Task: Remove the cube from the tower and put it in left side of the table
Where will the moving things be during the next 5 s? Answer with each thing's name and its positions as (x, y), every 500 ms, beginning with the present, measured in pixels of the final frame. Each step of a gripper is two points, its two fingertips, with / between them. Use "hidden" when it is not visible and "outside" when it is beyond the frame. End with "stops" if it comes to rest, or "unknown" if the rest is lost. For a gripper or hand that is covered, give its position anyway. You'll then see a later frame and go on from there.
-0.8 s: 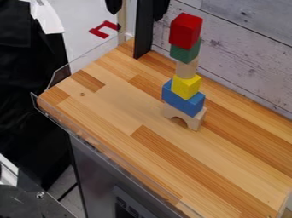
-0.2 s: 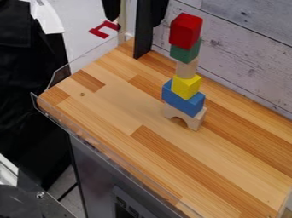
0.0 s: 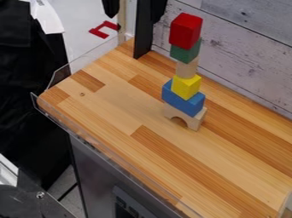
red cube: (186, 31) (186, 31) (186, 31) (186, 31) (186, 31) (186, 31) (186, 31) (189, 32) (186, 19) (160, 12) (132, 18)
black robot gripper: (112, 16)/(155, 22) (130, 7)/(174, 16) (141, 1)/(186, 12) (146, 6)/(190, 17) (150, 11)/(194, 22) (156, 15)/(201, 28) (162, 27)/(206, 40) (170, 35)/(202, 44) (167, 22)/(196, 28) (142, 15)/(170, 18) (115, 23)/(141, 26)

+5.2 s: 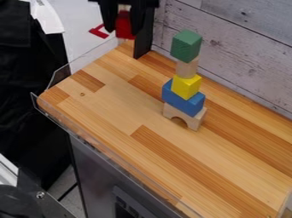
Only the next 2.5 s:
red cube: (126, 25) (115, 42) (98, 58) (99, 63) (110, 65) (110, 65)
black robot gripper: (110, 31)/(135, 34) (100, 47)/(122, 51) (83, 61)/(102, 66) (84, 66)/(102, 71) (95, 71)/(122, 77) (83, 30)/(115, 36)

